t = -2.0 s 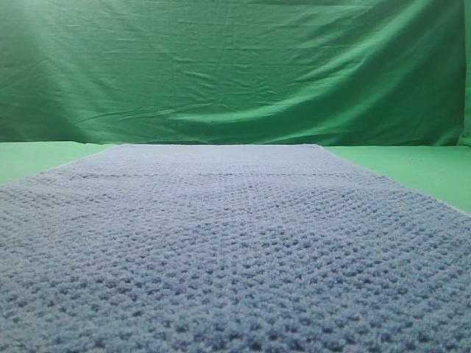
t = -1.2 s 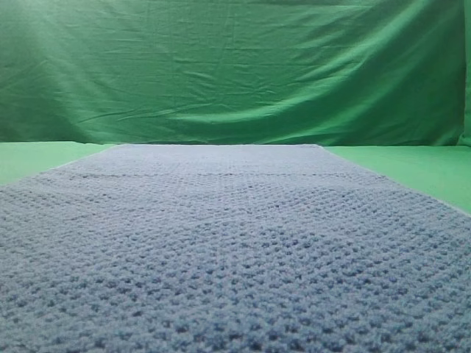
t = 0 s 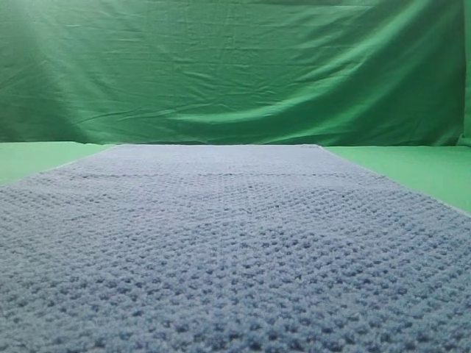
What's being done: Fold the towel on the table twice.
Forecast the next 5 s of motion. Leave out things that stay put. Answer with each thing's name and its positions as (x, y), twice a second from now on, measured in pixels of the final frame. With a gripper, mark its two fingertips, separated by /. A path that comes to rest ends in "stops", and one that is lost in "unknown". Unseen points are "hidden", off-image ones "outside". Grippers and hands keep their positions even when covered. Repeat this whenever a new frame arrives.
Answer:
blue knitted towel: (235, 249) (235, 249) (235, 249) (235, 249) (235, 249) (235, 249) (235, 249) (235, 248) (235, 248) (232, 206) (220, 94)
left gripper: outside outside outside outside (27, 127)/(43, 124) (5, 149)/(77, 145) (1, 167)/(72, 167) (14, 178)/(66, 181) (54, 177)/(69, 180) (57, 175)/(68, 178) outside
right gripper: outside outside outside (441, 26)/(453, 28) (367, 148)/(383, 147) (331, 175)/(401, 173) (325, 179)/(399, 178) (327, 179)/(385, 179) (339, 178)/(354, 177) (345, 176)/(355, 174) outside

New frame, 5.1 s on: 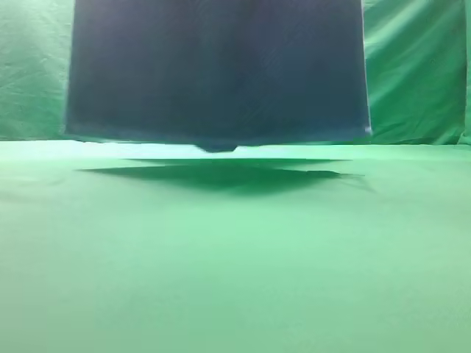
blue knitted towel: (218, 68) (217, 72) (216, 76) (223, 85) (234, 95) (235, 113) (236, 136) (238, 160) (238, 176) (238, 184) (238, 184)
left gripper: outside outside outside outside outside outside outside outside (63, 109)/(82, 105) (54, 54)/(96, 39) outside
right gripper: outside outside outside outside outside outside outside outside (360, 105)/(383, 104) (354, 43)/(406, 44) outside

